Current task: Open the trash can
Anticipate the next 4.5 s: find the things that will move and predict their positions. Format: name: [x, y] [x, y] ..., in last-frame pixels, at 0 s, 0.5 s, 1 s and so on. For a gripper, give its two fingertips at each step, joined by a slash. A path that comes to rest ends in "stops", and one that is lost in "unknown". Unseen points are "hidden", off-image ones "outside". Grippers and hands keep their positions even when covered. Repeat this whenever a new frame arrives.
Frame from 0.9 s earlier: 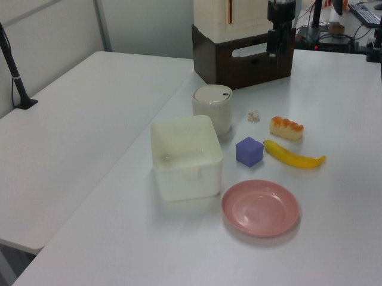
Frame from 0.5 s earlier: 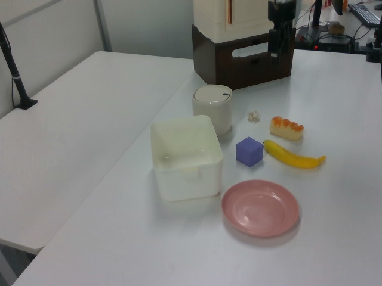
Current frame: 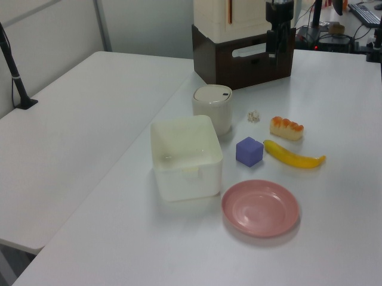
gripper: [282, 53]/[273, 64] [282, 54]/[273, 66] [278, 58]/[270, 68] [271, 64]/[266, 70] [263, 65]/[259, 71] [233, 64]/[230, 68] [214, 76]/[212, 79] [212, 94]/[210, 97] [213, 91]/[211, 94] [240, 62]/[237, 68]

